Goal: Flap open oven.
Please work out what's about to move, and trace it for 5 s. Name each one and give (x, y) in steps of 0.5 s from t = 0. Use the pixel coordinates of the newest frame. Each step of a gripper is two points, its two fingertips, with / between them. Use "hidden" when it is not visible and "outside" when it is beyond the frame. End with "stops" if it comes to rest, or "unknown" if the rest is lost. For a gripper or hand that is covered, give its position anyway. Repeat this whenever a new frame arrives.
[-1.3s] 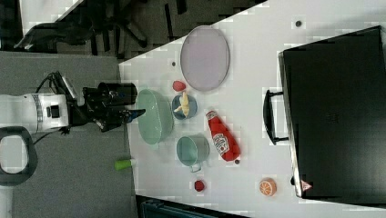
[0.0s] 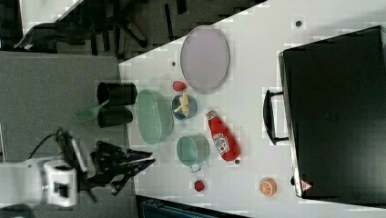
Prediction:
oven door with black handle: (285, 119) (285, 119) (285, 119) (285, 119) (283, 118) (280, 117) (277, 117) (275, 116) stops
black robot gripper: (153, 154)/(155, 160) (201, 141)/(201, 145) (241, 127)/(241, 130) (266, 120)/(265, 123) (276, 116)/(276, 120) (271, 116)/(271, 119) (266, 116)/(266, 119) (264, 117)/(264, 120) (262, 120)/(262, 123) (248, 117)/(248, 121) (195, 106)/(196, 111)

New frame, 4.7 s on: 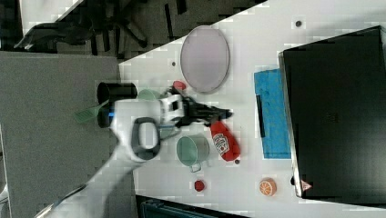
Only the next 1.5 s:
black robot gripper: (232, 111)/(232, 115) (169, 111)/(171, 116) (117, 121)/(119, 128) (137, 125)/(139, 132)

